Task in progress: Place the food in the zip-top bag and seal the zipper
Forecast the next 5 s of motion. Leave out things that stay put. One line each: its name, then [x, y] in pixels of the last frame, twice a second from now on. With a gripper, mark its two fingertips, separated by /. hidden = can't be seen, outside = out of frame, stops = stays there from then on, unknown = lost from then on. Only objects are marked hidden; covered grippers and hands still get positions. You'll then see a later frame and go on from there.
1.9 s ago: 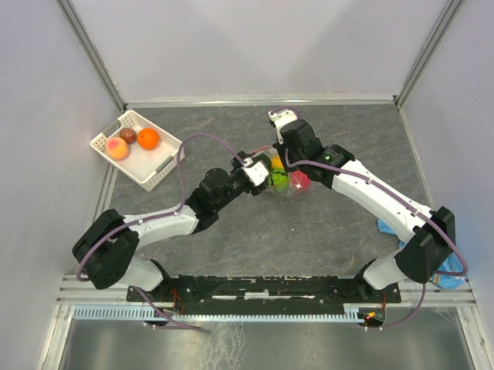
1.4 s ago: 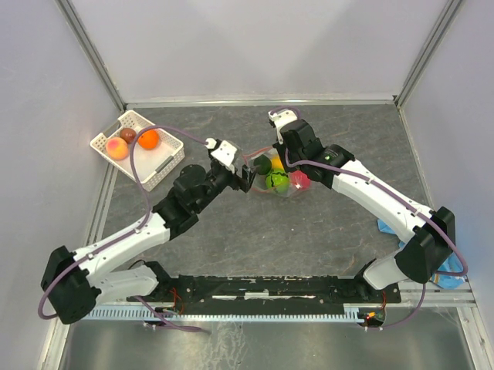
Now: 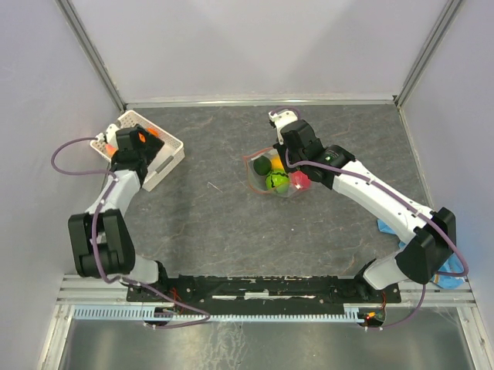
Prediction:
orange: [148, 139] [148, 139] [148, 139] [147, 140] [145, 140] [167, 148] [195, 157] [231, 169] [257, 174] [266, 169] [272, 165]
yellow lemon: [279, 164] [279, 164] [279, 164] [279, 164] [279, 164] [279, 164] [279, 164] [279, 164] [279, 167] [280, 173] [283, 177]
robot's left gripper: [143, 160]/[157, 141] [138, 155]/[147, 136] [144, 149]/[151, 131] [145, 148]/[151, 133] [142, 149]/[148, 133] [165, 160]/[173, 146] [189, 162]/[197, 154] [228, 175]/[238, 173] [257, 176]/[269, 176] [261, 170]/[276, 170] [264, 169]/[281, 168]

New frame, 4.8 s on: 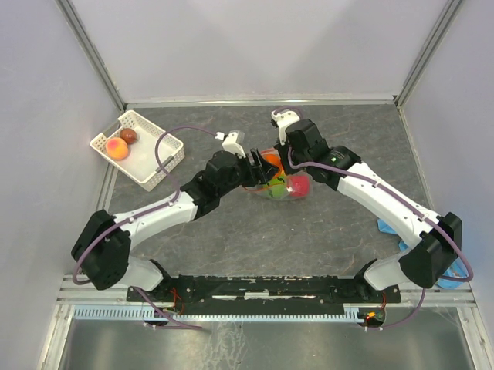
orange: [271, 166] [273, 165] [275, 165] [277, 166] [278, 166] [279, 167] [276, 169] [278, 170] [270, 173] [269, 173] [281, 168]
small green watermelon: [276, 187] [276, 188] [276, 189] [277, 190] [276, 191] [274, 191] [266, 193] [269, 194] [261, 196] [262, 197] [276, 191]
pinkish red apple: [298, 186] [300, 190] [301, 189] [302, 188] [301, 190] [300, 191] [289, 199] [292, 200] [282, 203] [283, 203] [299, 195]
yellow lemon: [281, 177] [286, 178] [285, 179] [285, 180] [284, 180] [284, 180] [272, 183] [275, 184] hidden hidden hidden
robot's left gripper: [261, 170]/[278, 168] [266, 171]/[284, 169] [262, 171]/[283, 169] [252, 171]/[273, 169] [236, 180]/[255, 178] [247, 179]/[247, 179] [242, 162]/[242, 162] [248, 166]/[248, 166] [253, 165]/[253, 165] [252, 165]/[252, 165] [248, 163]/[248, 163]
robot's right gripper: [283, 161]/[283, 161] [281, 163]/[281, 163] [281, 163]/[281, 163] [281, 162]/[281, 162] [281, 162]/[281, 162] [283, 161]/[283, 161] [294, 161]/[294, 161] [287, 159]/[291, 157] [290, 173]/[297, 170] [294, 175]/[294, 175] [301, 157]/[301, 157]

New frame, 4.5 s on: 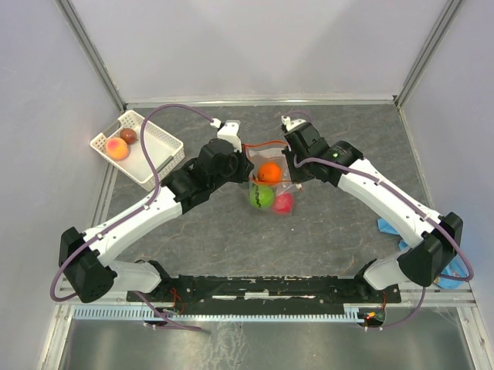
clear zip-top bag: [272, 177] [281, 173] [291, 169] [289, 168] [287, 167] [285, 169] [284, 171] [284, 171] [285, 172] stops
orange: [269, 173] [282, 167] [294, 161] [289, 161] [283, 162] [282, 163] [280, 164] [281, 164] [282, 165] stops
small green watermelon: [262, 197] [277, 191] [292, 186] [292, 185] [291, 185] [291, 186] [290, 186] [291, 187] [292, 189] stops
pinkish red apple: [283, 203] [300, 194] [317, 186] [314, 182] [310, 178] stops
robot's left gripper: [252, 165]/[252, 165] [248, 163]/[248, 163] [252, 166]/[252, 166] [245, 164]/[255, 165] [203, 149]/[226, 146] [156, 151]/[179, 141] [117, 151]/[138, 136] [109, 156]/[129, 143] [111, 155]/[131, 145] [114, 155]/[134, 145] [118, 156]/[135, 147]
robot's right gripper: [294, 175]/[294, 175] [301, 157]/[301, 157] [308, 151]/[308, 151] [306, 153]/[306, 153] [304, 152]/[304, 152] [303, 155]/[303, 155] [301, 155]/[301, 155] [299, 156]/[299, 156] [298, 157]/[298, 157] stops

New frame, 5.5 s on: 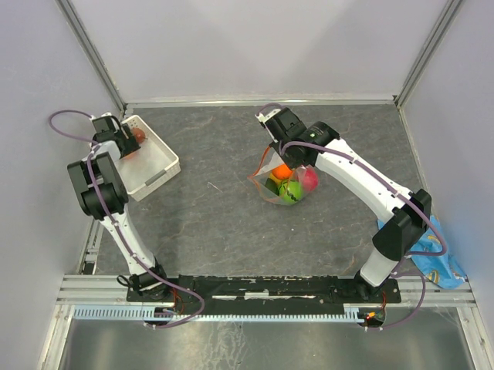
peach: [127, 149] [127, 131] [157, 126] [206, 132] [254, 153] [267, 163] [263, 169] [263, 175] [266, 179] stops
robot's left gripper: [120, 156]/[136, 147] [124, 147]/[140, 135] [153, 137]/[170, 128] [200, 140]/[218, 138] [250, 157]/[266, 165] [262, 167]/[279, 175] [257, 168]/[275, 175] [249, 169]/[271, 176] [238, 165]/[262, 172] [226, 168]/[249, 172] [229, 172]/[244, 175]

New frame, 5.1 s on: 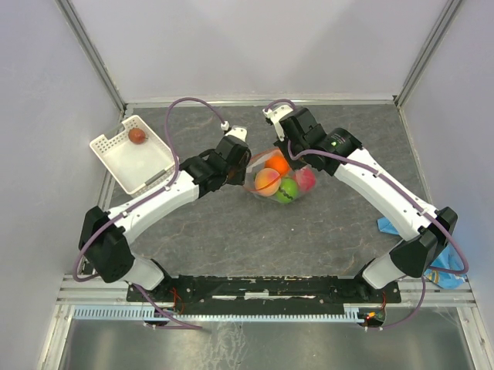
clear zip-top bag: [280, 176] [276, 176] [271, 176] [272, 176] [274, 176] [270, 174] [281, 175] stops
orange: [277, 165] [274, 168] [271, 170] [277, 170] [278, 169] [275, 165] [287, 165] stops
peach: [267, 181] [264, 183] [262, 185] [262, 186] [262, 185] [257, 178] [267, 183] [268, 183] stops
small green watermelon: [286, 190] [280, 193] [275, 196] [277, 196] [279, 195] [272, 191] [287, 190] stops
pinkish red apple: [304, 179] [299, 183] [293, 188] [294, 186] [295, 184] [290, 183] [307, 178] stops
robot's left gripper: [231, 172]/[242, 174] [233, 158]/[233, 158] [237, 167]/[238, 167] [236, 163]/[237, 163] [240, 170]/[241, 170] [235, 160]/[236, 160] [234, 164]/[241, 165] [206, 151]/[229, 151] [151, 148]/[172, 133] [130, 156]/[140, 135] [132, 152]/[139, 133]
robot's right gripper: [292, 158]/[292, 158] [298, 157]/[298, 157] [294, 159]/[294, 159] [299, 157]/[299, 157] [296, 157]/[296, 157] [302, 152]/[302, 152] stops

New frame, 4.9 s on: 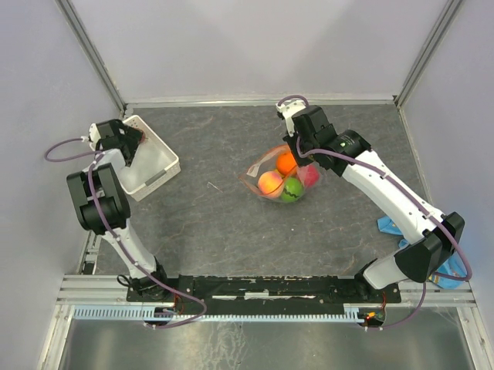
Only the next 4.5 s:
clear zip-top bag: [281, 174] [284, 173] [283, 174] [283, 174] [280, 174] [276, 175] [276, 178] [277, 183] [276, 186] [276, 186]
orange: [287, 163] [289, 164] [290, 166] [290, 166] [289, 166] [287, 167] [286, 169] [285, 172] [284, 175] [283, 176]
peach: [270, 184] [273, 183] [274, 185] [273, 185] [271, 186] [265, 184] [263, 186] [261, 190] [259, 193] [257, 193]
small dark red fruit: [137, 136] [137, 136] [137, 136] [140, 140] [155, 137] [189, 144] [233, 158] [260, 169] hidden hidden
small green watermelon: [290, 190] [293, 190] [293, 190] [292, 190] [290, 191] [283, 192] [281, 194] [279, 198] [278, 201] [277, 202]
pinkish red apple: [307, 175] [309, 176] [309, 177] [308, 177] [306, 178] [303, 180] [302, 183] [301, 189] [300, 193] [300, 194]
robot's left gripper: [132, 155]/[140, 135] [133, 149]/[138, 130] [134, 143]/[138, 130] [137, 147]/[142, 134] [151, 142]/[157, 129] [184, 147]/[193, 139] [232, 157]/[242, 158] [261, 172]/[272, 179] [261, 164]/[274, 170] [267, 170]/[280, 181]
robot's right gripper: [298, 154]/[298, 154] [300, 154]/[300, 154] [299, 155]/[299, 155] [297, 156]/[297, 156] [293, 158]/[293, 158] [288, 160]/[288, 160] [287, 165]/[287, 165] [285, 172]/[285, 172] [284, 176]/[284, 176] [284, 178]/[284, 178]

